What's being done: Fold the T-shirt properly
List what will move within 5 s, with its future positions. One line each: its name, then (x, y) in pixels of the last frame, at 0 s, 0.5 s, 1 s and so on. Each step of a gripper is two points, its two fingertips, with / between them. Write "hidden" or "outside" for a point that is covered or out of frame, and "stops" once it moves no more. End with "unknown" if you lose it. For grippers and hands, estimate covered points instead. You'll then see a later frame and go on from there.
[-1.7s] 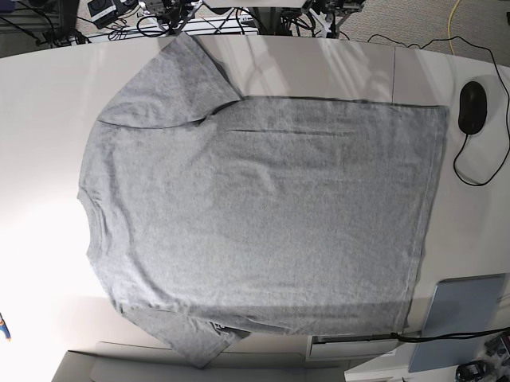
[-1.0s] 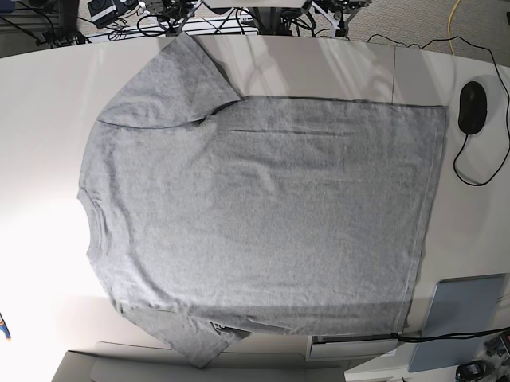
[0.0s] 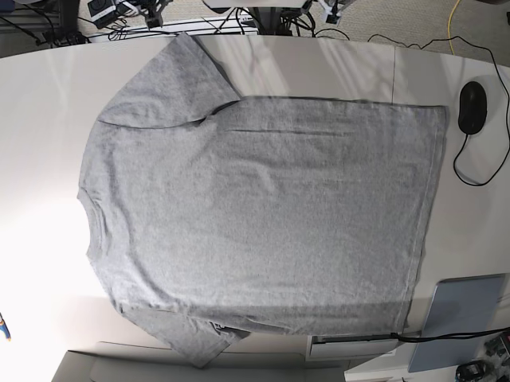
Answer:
robot's left gripper: (326, 0)/outside outside (416, 22)/(404, 19) (441, 86)/(431, 77) (433, 120)/(424, 104) (439, 137)/(432, 121) (430, 123)/(429, 121) (428, 124)/(427, 122) (428, 124)/(427, 122) (419, 124)/(418, 123) (428, 89)/(427, 87)
robot's right gripper: outside outside (121, 1)/(111, 6) (98, 55)/(87, 61) (91, 57)/(74, 67) (86, 60)/(66, 74) (98, 64)/(84, 83) (123, 63)/(116, 83) (140, 87)/(134, 105) (132, 93)/(132, 95) (122, 55)/(121, 56)

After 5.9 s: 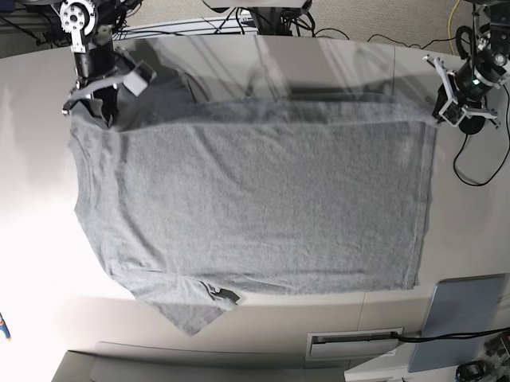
grey T-shirt: (245, 197) (245, 203) (245, 207) (245, 209) (245, 210) (245, 211) (245, 212) (245, 209) (244, 193) (242, 177) (240, 162)
robot's left gripper: (439, 122)/(438, 121) (444, 151)/(442, 150) (446, 163)/(444, 162) (448, 166)/(446, 165) (447, 176)/(446, 174) (437, 175)/(435, 174) (438, 178)/(433, 174) (428, 173)/(428, 173) (408, 153)/(408, 153) (407, 117)/(406, 117) (399, 71)/(399, 71)
robot's right gripper: (103, 122)/(102, 123) (115, 162)/(114, 163) (131, 180)/(130, 181) (120, 185)/(119, 186) (116, 187)/(115, 188) (115, 192)/(114, 193) (122, 187)/(113, 195) (102, 189)/(99, 191) (108, 150)/(107, 150) (109, 115)/(109, 115) (95, 67)/(95, 67)

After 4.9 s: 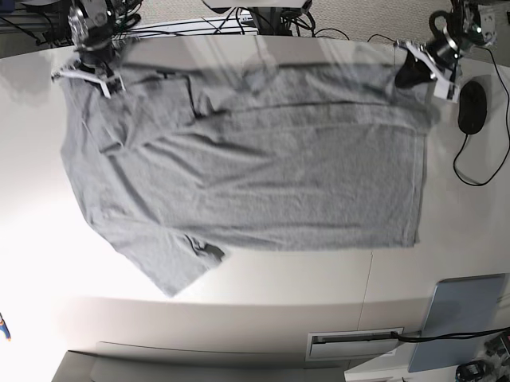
grey T-shirt: (241, 164) (239, 154) (238, 143) (237, 139) (237, 139) (237, 139) (237, 139) (237, 139) (239, 139) stops
robot's left gripper: (401, 79)/(400, 79) (397, 61)/(397, 61) (402, 102)/(401, 102) (433, 185)/(416, 182) (413, 219)/(398, 218) (410, 220)/(395, 221) (395, 221)/(393, 221) stops
robot's right gripper: (102, 76)/(101, 76) (85, 62)/(85, 62) (71, 114)/(71, 114) (78, 165)/(59, 169) (81, 179)/(62, 181) (81, 178)/(62, 180) (87, 178)/(67, 181) (96, 232)/(79, 235) (124, 235)/(109, 239) (122, 230)/(122, 230) (97, 239)/(97, 239)

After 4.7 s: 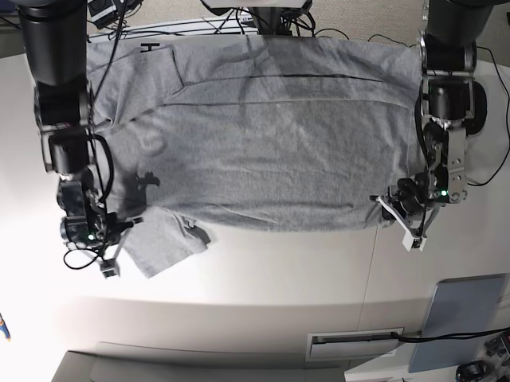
grey T-shirt: (241, 139) (240, 135) (239, 131) (240, 131) (241, 131) (242, 123) (243, 103) (242, 90) stops
robot's left gripper: (389, 217)/(387, 217) (402, 199)/(401, 199) (405, 192)/(403, 192) (406, 191)/(405, 190) (406, 190)/(405, 190) (411, 188)/(409, 187) (418, 146)/(416, 146) (417, 102)/(415, 101) (418, 101)/(417, 100) (440, 103)/(418, 102) (410, 94)/(405, 95)
robot's right gripper: (115, 232)/(114, 232) (86, 225)/(86, 225) (88, 235)/(70, 241) (126, 234)/(108, 237) (118, 224)/(117, 224) (83, 227)/(82, 227) (60, 157)/(58, 157) (67, 93)/(66, 94) (82, 56)/(69, 65) (88, 83)/(73, 93) (91, 91)/(76, 101)

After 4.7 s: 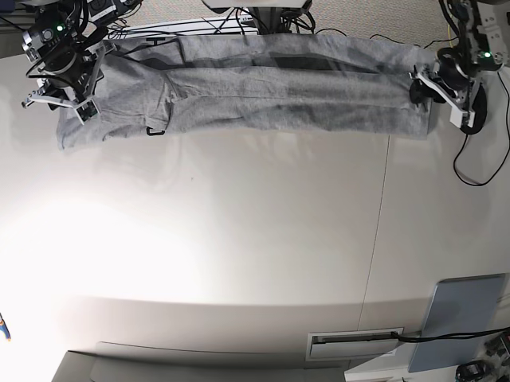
grey T-shirt: (241, 88) (241, 89) (267, 95) (232, 92) (218, 91) (216, 91) (216, 91) (218, 91) (221, 91) (212, 95) (200, 100)
robot's left gripper: (434, 97)/(414, 97) (415, 108)/(411, 108) (431, 129)/(426, 128) (302, 115)/(296, 113) (247, 116)/(226, 103) (278, 141)/(256, 128) (282, 143)/(260, 132) (281, 143)/(260, 132) (285, 144)/(263, 132) (296, 132)/(275, 121) (283, 114)/(264, 102)
robot's right gripper: (89, 88)/(74, 98) (95, 97)/(80, 107) (97, 100)/(81, 110) (97, 102)/(81, 112) (97, 104)/(81, 114) (72, 103)/(57, 109) (88, 81)/(70, 82) (119, 90)/(105, 89) (133, 91)/(131, 91) (61, 128)/(59, 128) (173, 120)/(170, 122)

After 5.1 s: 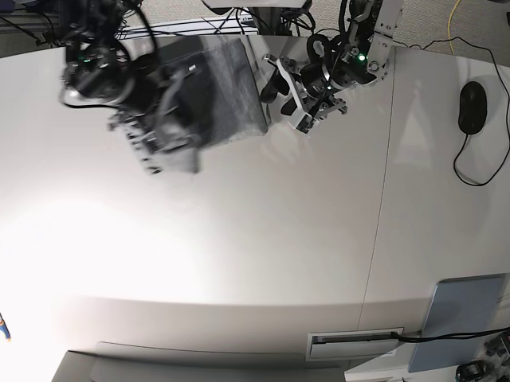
grey T-shirt: (198, 101) (205, 102) (204, 101) (204, 100) (204, 100) (205, 99) (207, 99) (208, 99) (209, 98) (210, 98) (207, 119)
robot's left gripper: (283, 114)/(264, 103) (285, 114)/(266, 103) (294, 129)/(277, 119) (199, 139)/(182, 124) (193, 156)/(178, 142) (302, 138)/(286, 126) (232, 124)/(214, 108) (200, 104)/(185, 88) (288, 70)/(281, 57) (269, 109)/(258, 96) (263, 153)/(253, 142)
robot's right gripper: (191, 111)/(188, 114) (250, 81)/(237, 97) (203, 120)/(186, 135) (124, 140)/(106, 147) (107, 140)/(88, 145) (97, 143)/(78, 148) (96, 141)/(77, 146) (57, 124)/(39, 129) (71, 127)/(53, 132) (133, 116)/(116, 125) (150, 108)/(133, 119)

